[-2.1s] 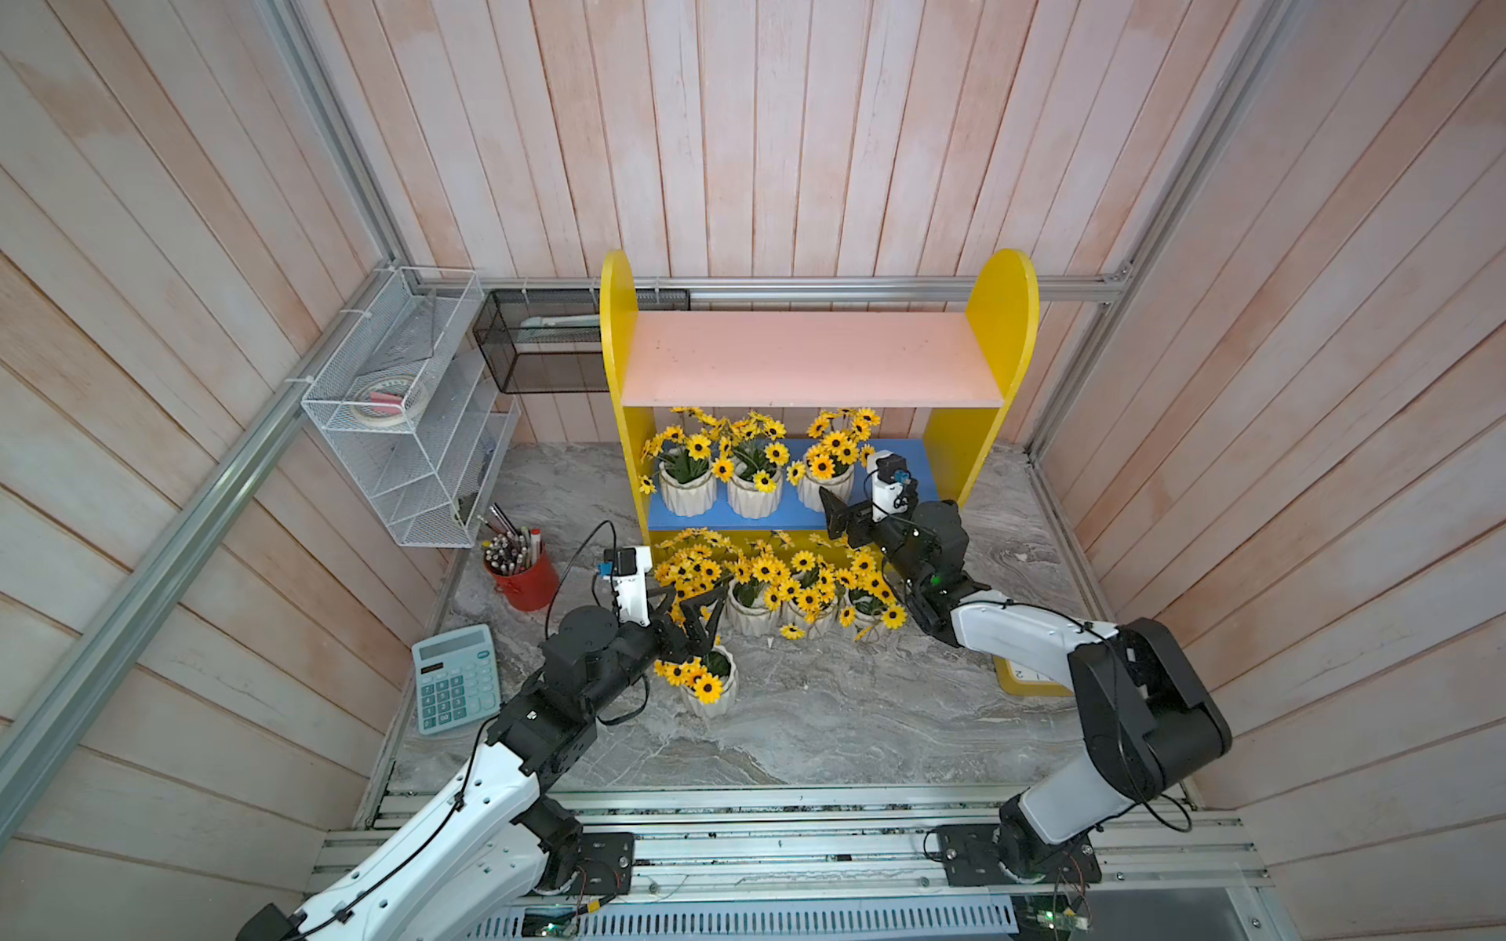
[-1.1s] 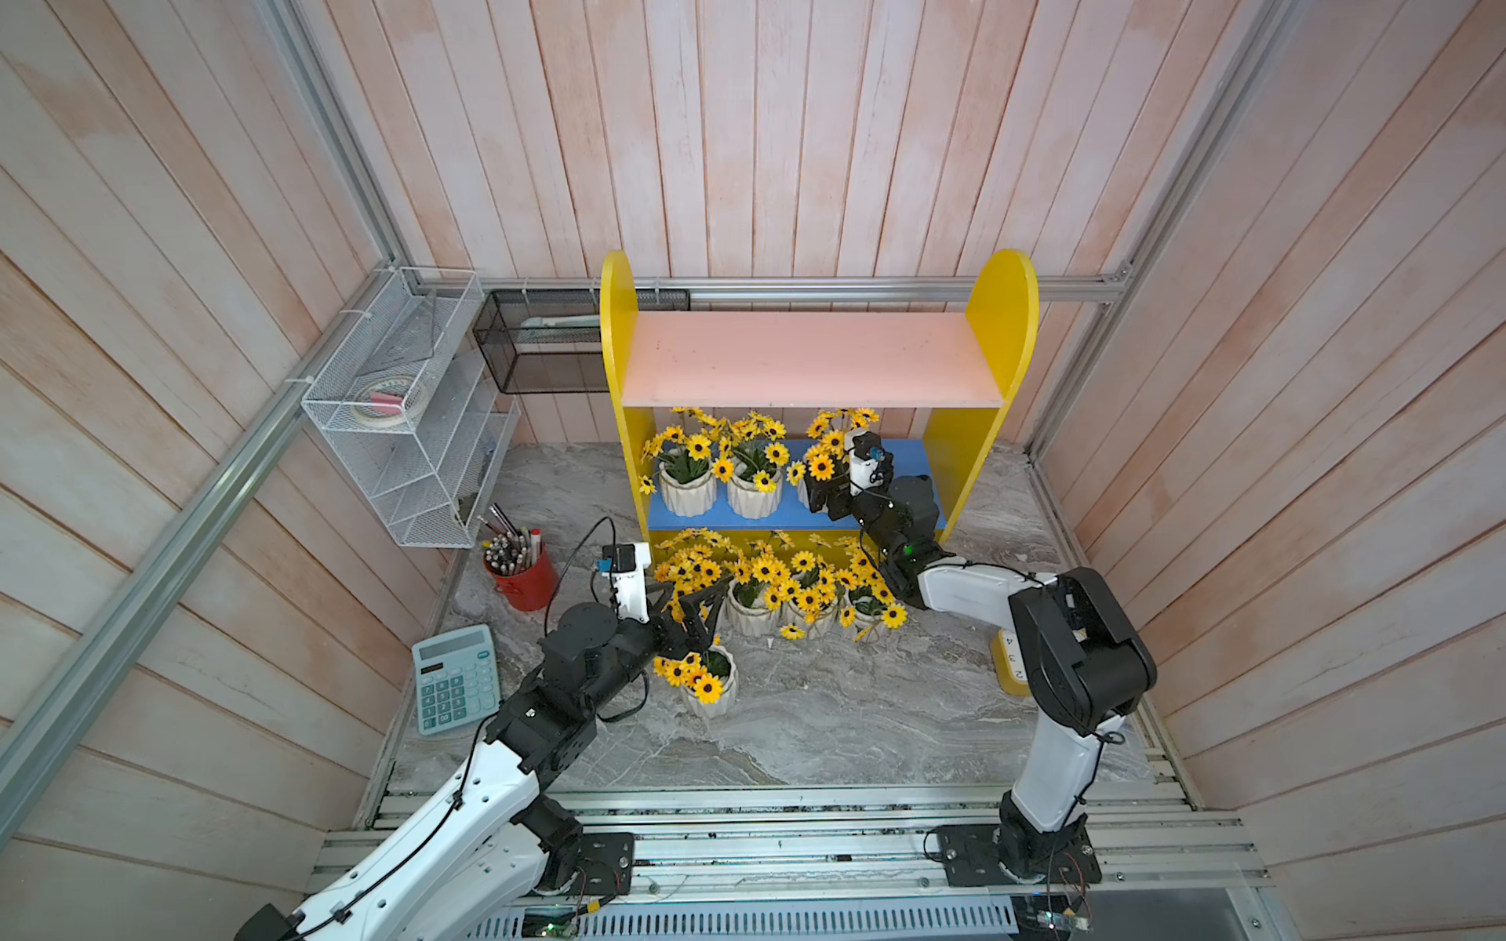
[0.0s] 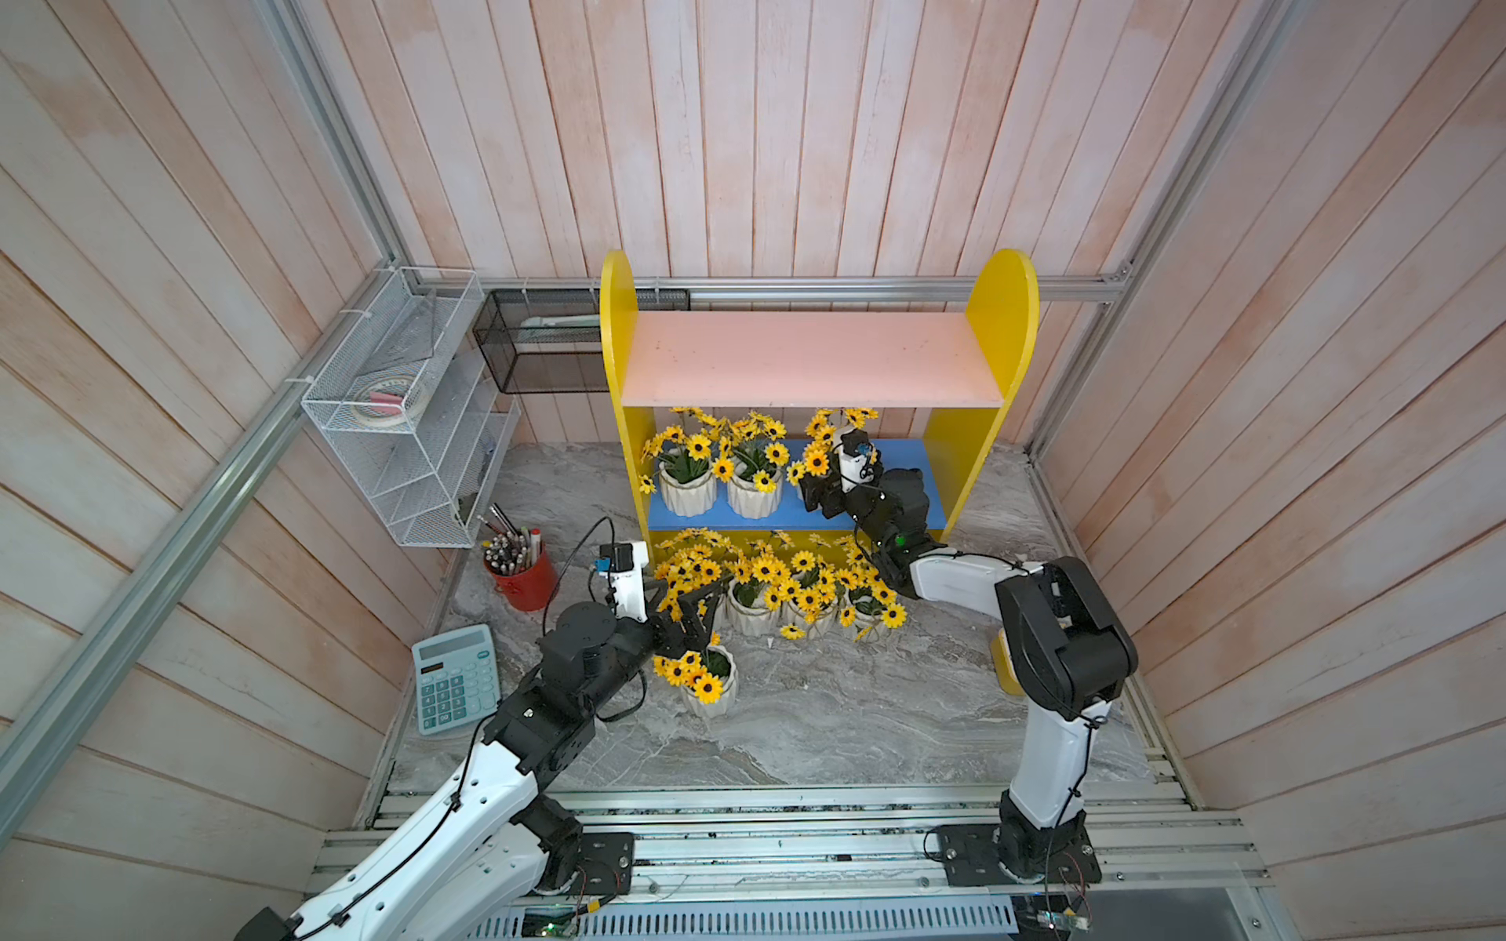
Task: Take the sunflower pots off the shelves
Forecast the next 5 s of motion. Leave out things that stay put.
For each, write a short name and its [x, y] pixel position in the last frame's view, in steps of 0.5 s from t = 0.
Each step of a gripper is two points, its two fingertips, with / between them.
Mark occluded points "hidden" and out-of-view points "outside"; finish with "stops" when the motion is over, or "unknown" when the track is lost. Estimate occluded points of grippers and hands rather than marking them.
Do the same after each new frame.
white sunflower pot: [833, 459] [864, 466] [875, 468] [873, 475] [855, 559] [821, 615] [784, 663] [774, 659] stops
robot's left gripper: [668, 582]/[719, 587] [668, 581]/[718, 586] [667, 581]/[717, 585] [667, 578]/[717, 583] [661, 576]/[711, 581] [633, 603]/[685, 597] [630, 607]/[681, 599] [628, 607]/[680, 599] [629, 607]/[682, 599] [629, 603]/[681, 595] [629, 592]/[684, 587]
robot's right gripper: [794, 466]/[838, 445] [825, 469]/[863, 454] [832, 463]/[878, 446] [829, 473]/[877, 455] [813, 536]/[864, 508] [757, 655]/[798, 615] [747, 679]/[785, 644] [735, 665]/[773, 634] [728, 671]/[771, 634] [726, 674]/[770, 633] [752, 683]/[793, 638]

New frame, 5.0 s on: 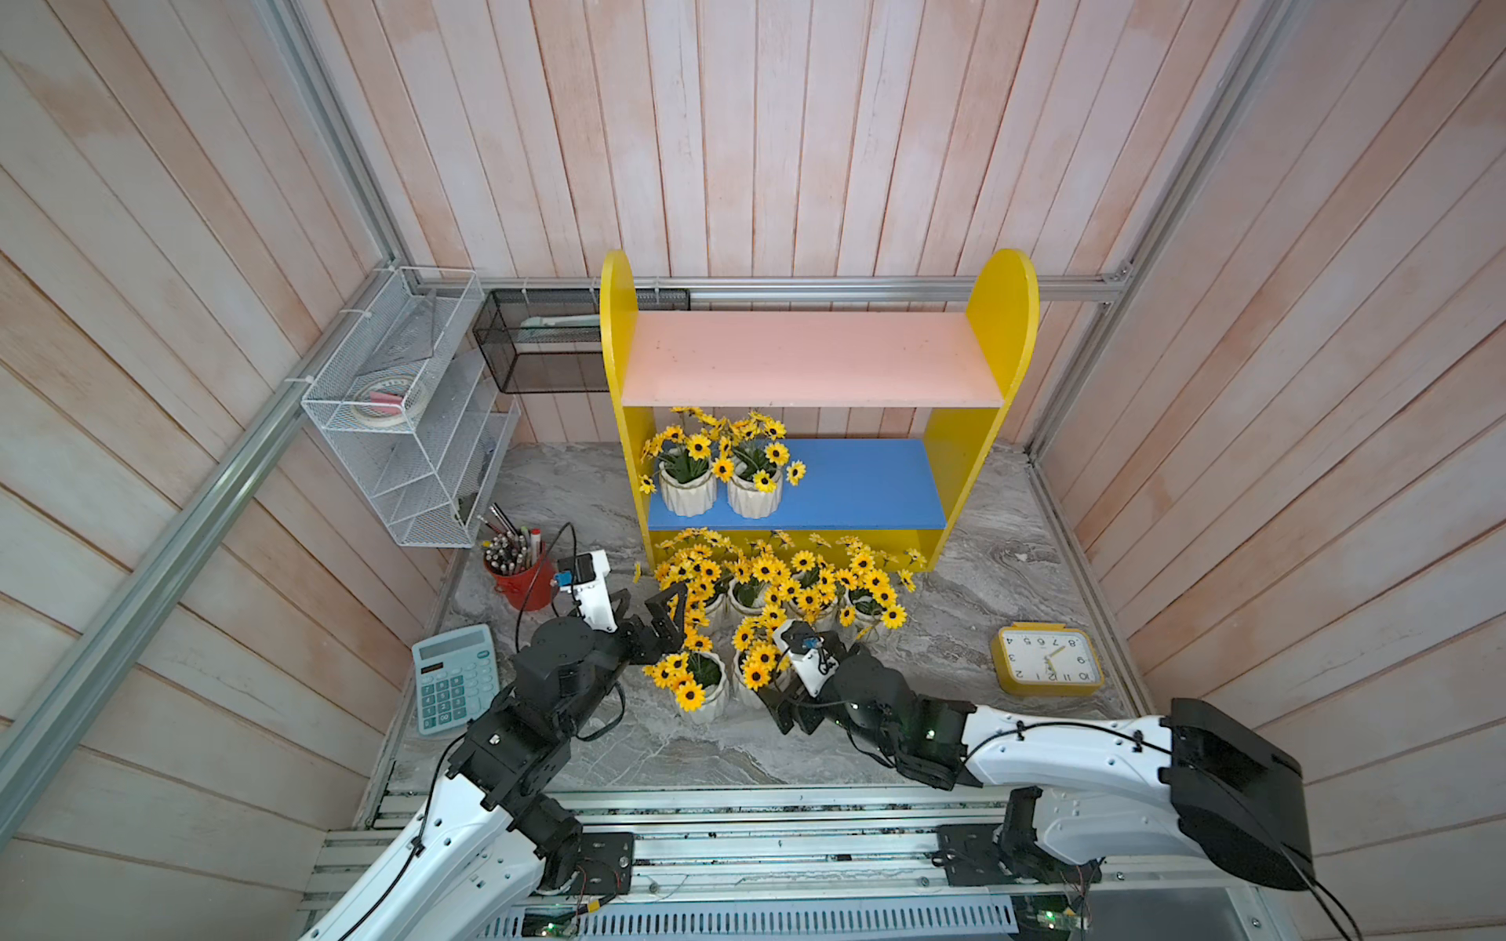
white sunflower pot: [753, 468] [753, 468] [753, 468] [753, 468] [753, 467] [753, 463] [751, 459] [753, 459] [765, 458] [777, 457] [796, 476]
robot's left gripper: [629, 592]/[684, 587] [607, 532]/[672, 528] [620, 533]/[672, 529] [636, 532]/[683, 529] [632, 531]/[677, 527] [636, 530]/[678, 526] [636, 531]/[677, 527] [636, 531]/[677, 527] [637, 532]/[677, 527] [641, 535]/[680, 531] [654, 536]/[689, 536]
robot's right gripper: [752, 683]/[793, 638] [815, 563]/[868, 534] [809, 512]/[853, 478] [777, 509]/[812, 473] [754, 501]/[789, 462] [748, 490]/[782, 451] [732, 478]/[763, 438] [726, 484]/[756, 447] [727, 483]/[757, 448] [744, 484]/[780, 450] [758, 505]/[799, 472]

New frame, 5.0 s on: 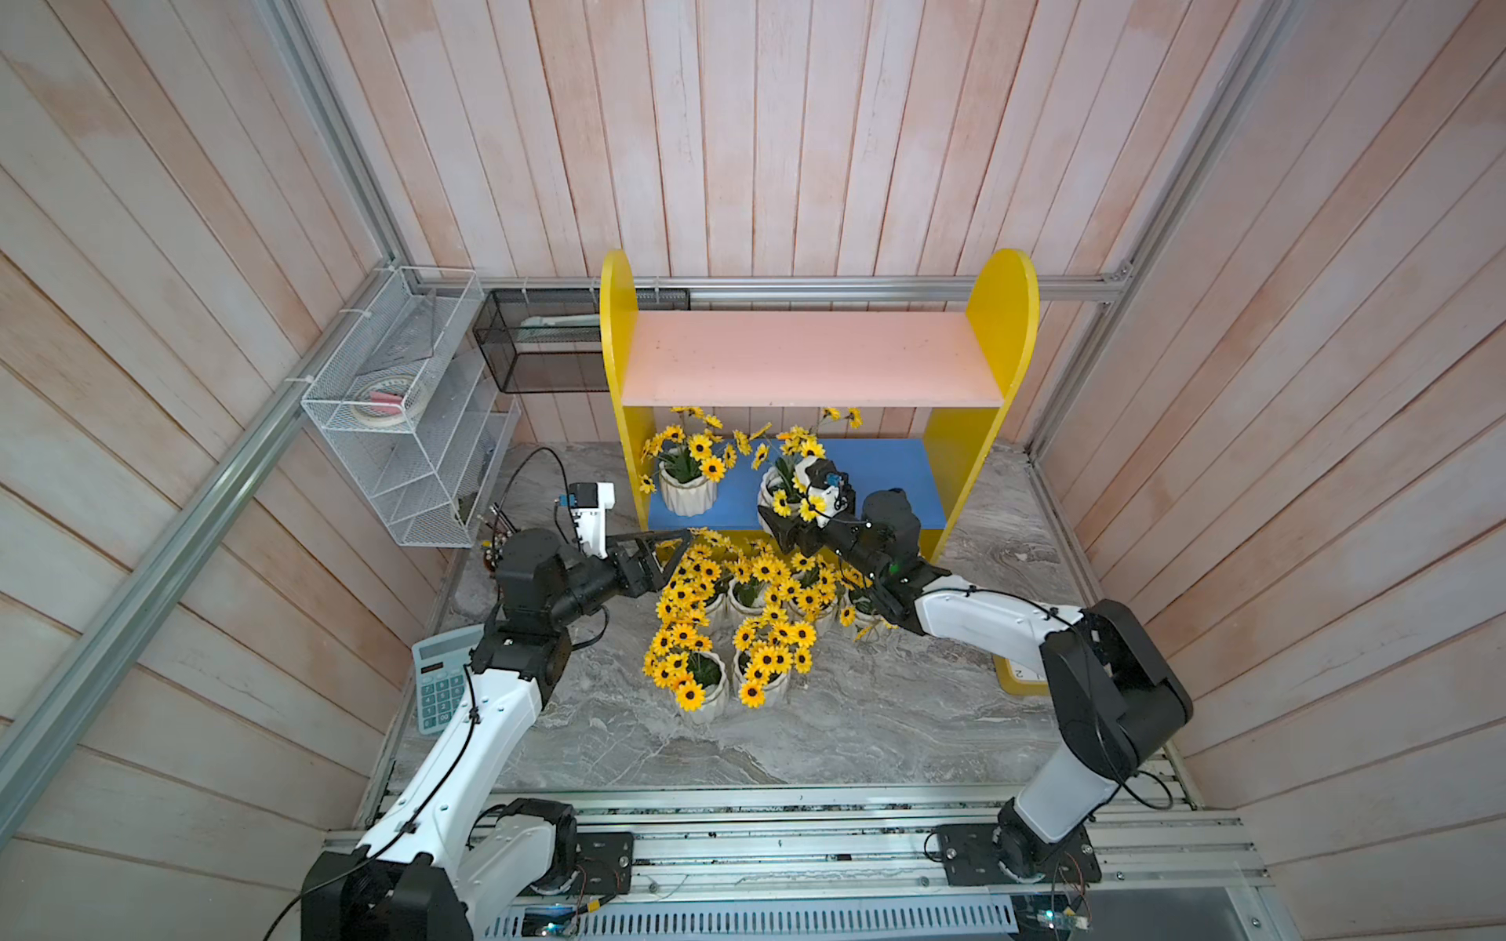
white sunflower pot: [798, 478] [825, 506] [859, 595] [863, 667] [855, 671] [851, 673] [837, 668] [826, 663] stops
robot's right gripper: [759, 507]/[800, 473] [783, 518]/[830, 484] [815, 627]/[867, 587] [825, 681]/[873, 648] [819, 683]/[868, 654] [816, 683]/[864, 656] [799, 679]/[847, 651] [787, 676]/[834, 647] [785, 680]/[835, 649] [787, 690]/[836, 658] [790, 697]/[839, 663]

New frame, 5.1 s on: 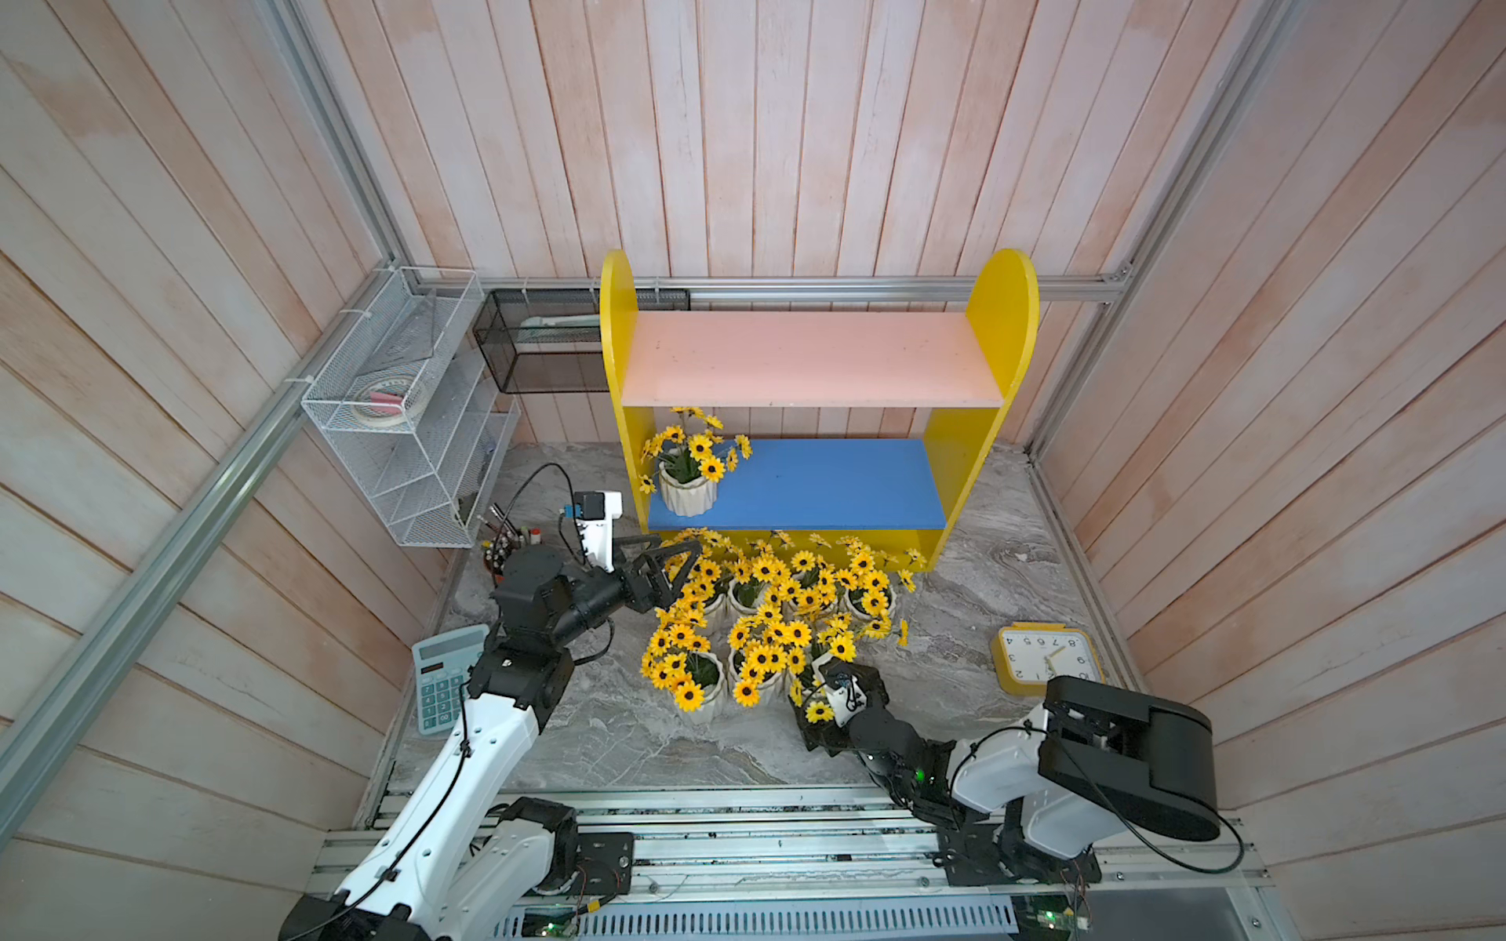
robot's left gripper: [661, 538]/[700, 547] [661, 538]/[700, 548] [660, 538]/[699, 548] [660, 539]/[699, 549] [655, 539]/[699, 545] [645, 529]/[702, 530] [668, 520]/[726, 523] [668, 511]/[727, 513] [665, 501]/[723, 503] [668, 485]/[724, 488] [684, 489]/[738, 496]
robot's right gripper: [790, 698]/[839, 663] [793, 705]/[840, 667] [795, 710]/[842, 671] [806, 704]/[855, 669] [813, 705]/[863, 676] [815, 705]/[865, 677] [835, 708]/[888, 696] [857, 690]/[913, 685] [875, 676]/[933, 676] [881, 665]/[941, 664] [883, 659]/[945, 656]

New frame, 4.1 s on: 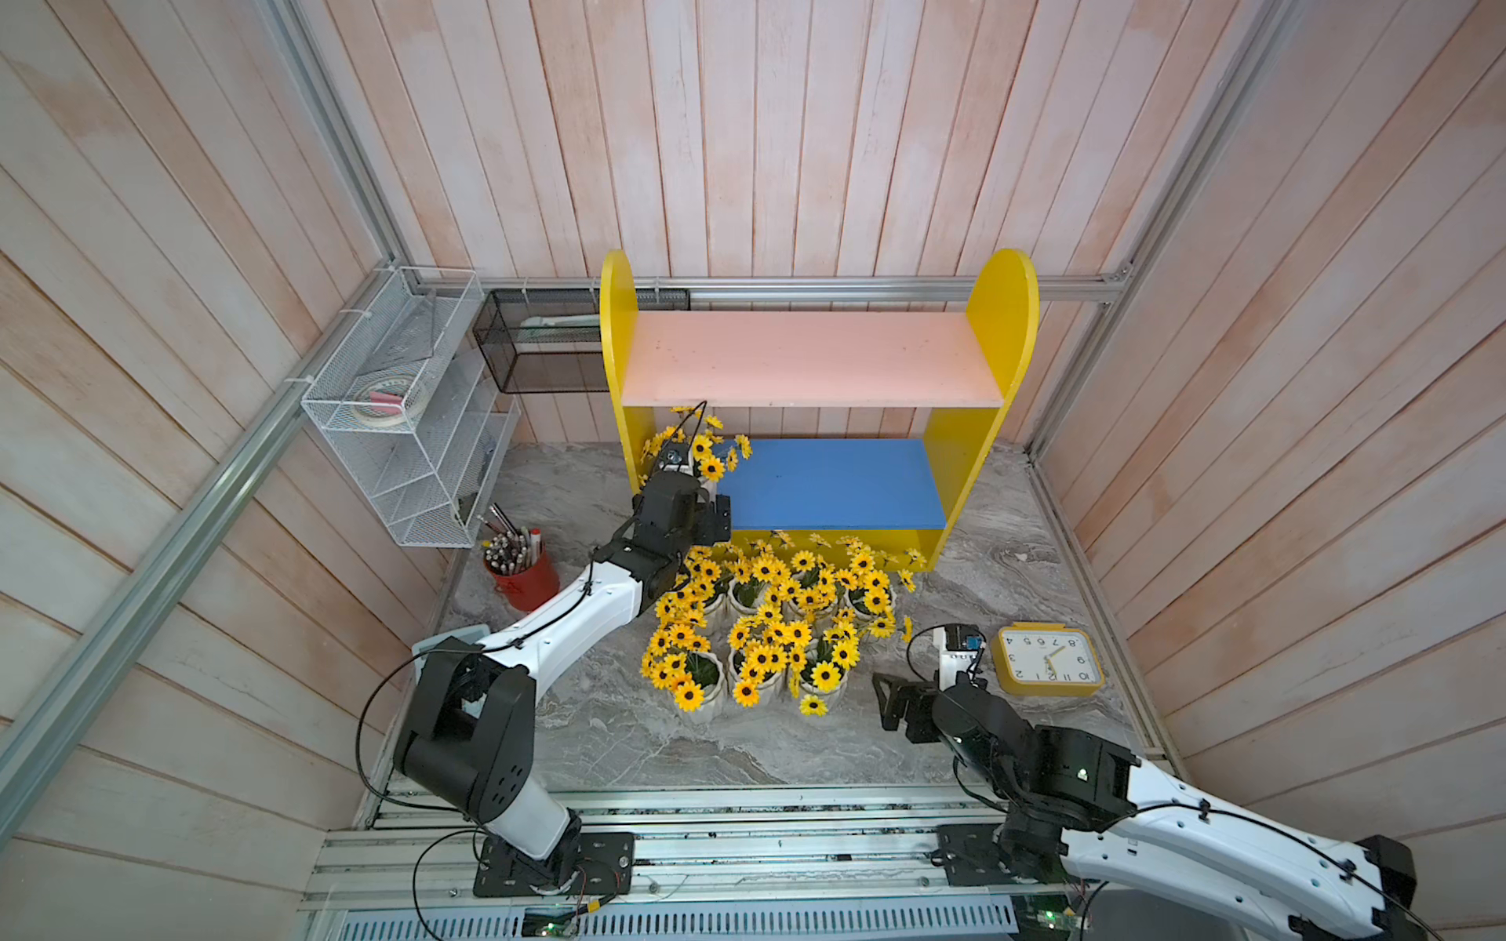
white sunflower pot: [694, 463] [700, 461] [706, 458] [711, 456] [712, 455] [714, 454] [716, 453] [718, 452] [720, 452] [722, 453] [734, 460]
robot's left gripper: [664, 498]/[721, 500] [671, 485]/[726, 490] [688, 488]/[742, 497] [674, 497]/[727, 503] [681, 483]/[734, 490] [683, 470]/[736, 475] [686, 461]/[738, 467] [688, 452]/[741, 459] [693, 447]/[745, 455] [696, 444]/[745, 453] [709, 453]/[758, 466]
robot's right gripper: [876, 676]/[934, 675] [882, 664]/[943, 662] [884, 656]/[946, 653] [887, 643]/[949, 641] [886, 638]/[948, 635] [881, 635]/[942, 631] stops

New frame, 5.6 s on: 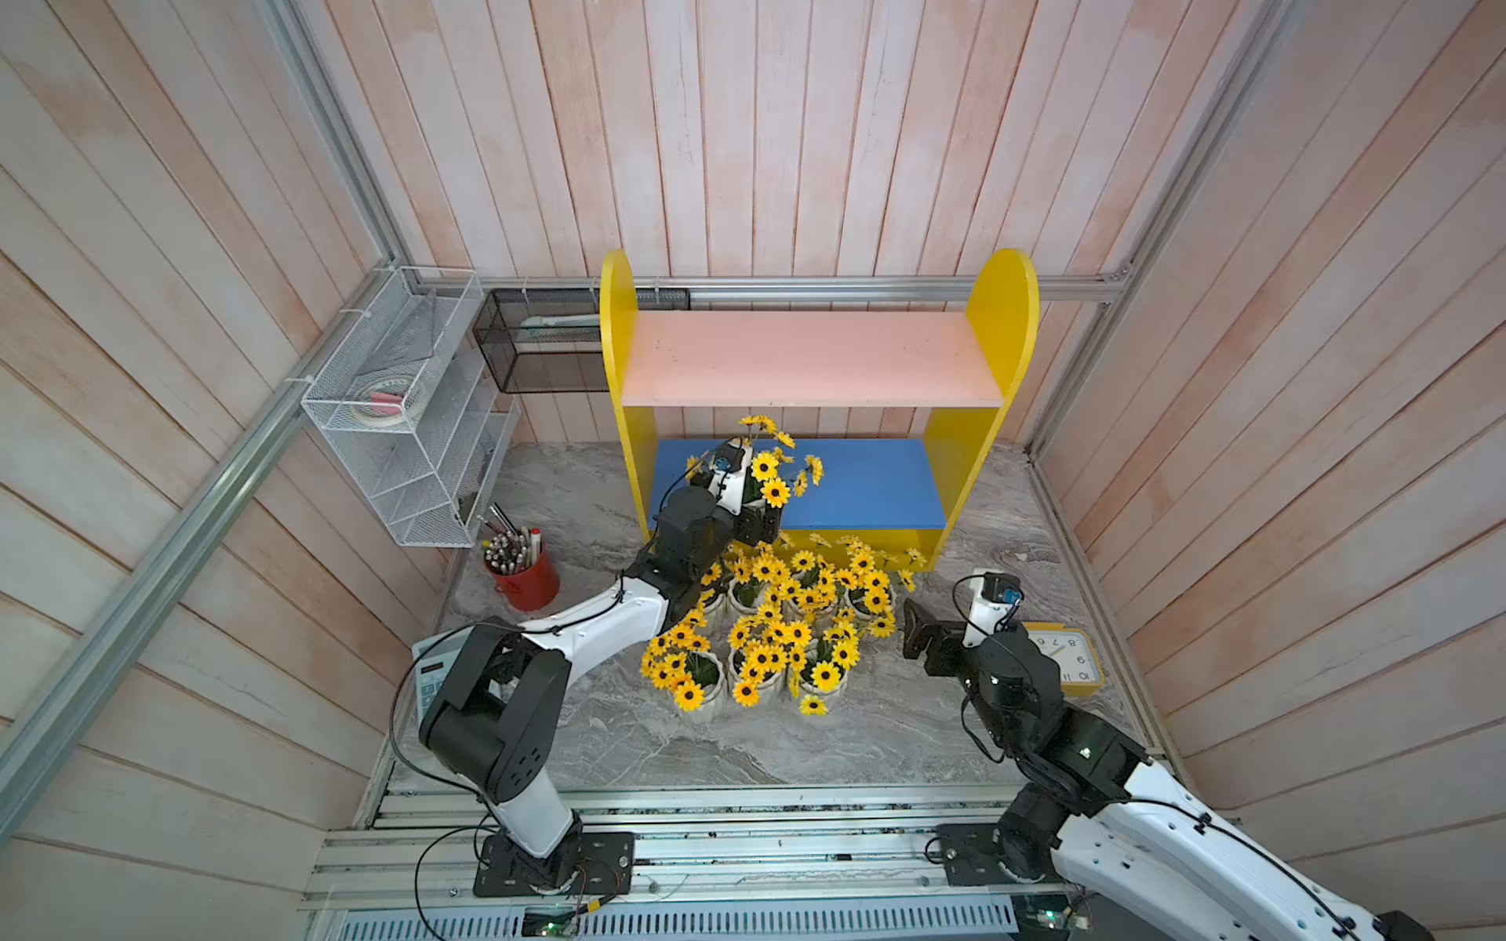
white sunflower pot: [758, 480] [840, 555] [902, 688] [921, 725] [911, 702] stops
robot's left gripper: [736, 470]/[787, 490] [816, 520]/[870, 561] [900, 655]/[953, 713] [911, 696]/[961, 750] [888, 663]/[937, 707] [890, 668]/[939, 713] [892, 666]/[944, 714] [889, 651]/[950, 711] [716, 552]/[789, 588] [689, 577]/[757, 609] [689, 576]/[756, 608]
robot's right gripper: [908, 601]/[971, 605] [976, 558]/[1037, 581] [1033, 515]/[1090, 542] [1030, 513]/[1086, 536] [1016, 518]/[1068, 537] [1008, 522]/[1058, 540] [1003, 524]/[1051, 542] [975, 554]/[1002, 566] [946, 597]/[973, 602] [917, 710]/[942, 712] [897, 787]/[930, 784]

